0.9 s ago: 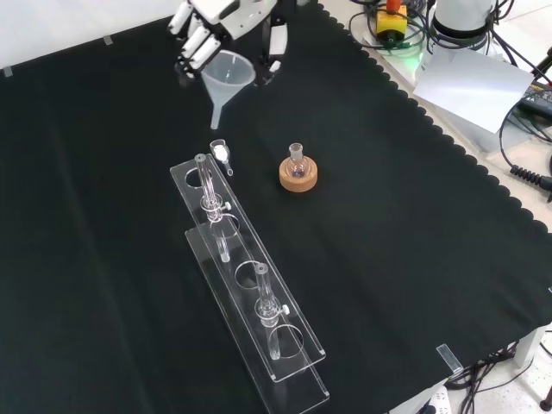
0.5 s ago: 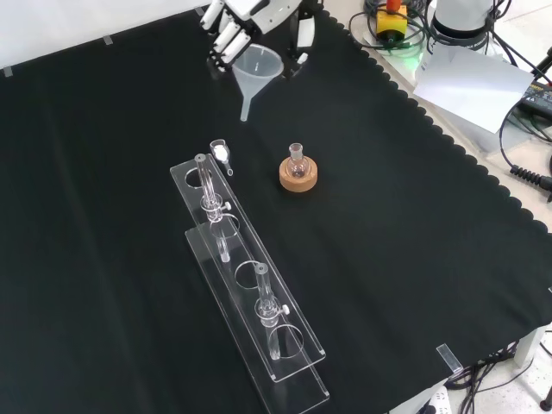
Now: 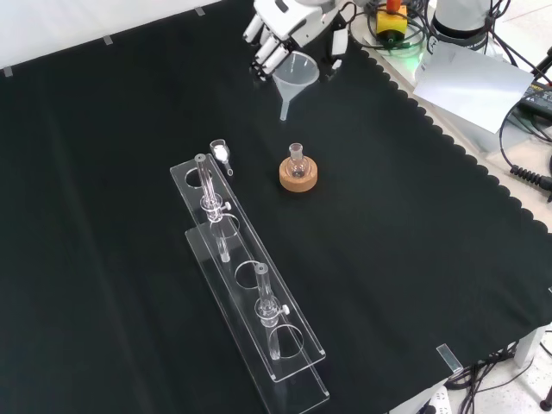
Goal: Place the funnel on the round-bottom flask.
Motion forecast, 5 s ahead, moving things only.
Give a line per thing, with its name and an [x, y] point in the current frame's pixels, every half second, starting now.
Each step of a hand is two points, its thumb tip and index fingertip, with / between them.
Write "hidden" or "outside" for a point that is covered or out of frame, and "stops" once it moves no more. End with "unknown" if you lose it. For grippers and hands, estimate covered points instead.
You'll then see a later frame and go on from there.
translucent plastic funnel: [294, 80] [298, 87] [303, 94] [304, 99] [303, 104] [304, 112] [301, 115] [298, 120] stops
white five-fingered robot hand: [328, 77]/[262, 80] [331, 84]/[268, 89] [334, 92]/[273, 98] [335, 98]/[275, 105] [333, 103]/[273, 110] [333, 111]/[273, 119] [330, 114]/[272, 122] [327, 117]/[268, 126] stops

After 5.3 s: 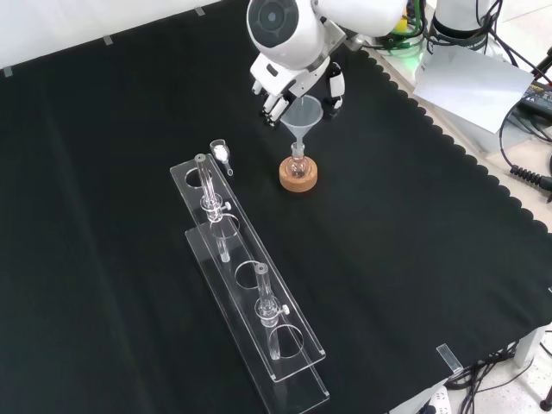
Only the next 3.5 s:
translucent plastic funnel: [301, 119] [301, 119] [300, 121] [299, 123] [299, 124] [297, 123] [295, 125] [294, 132]

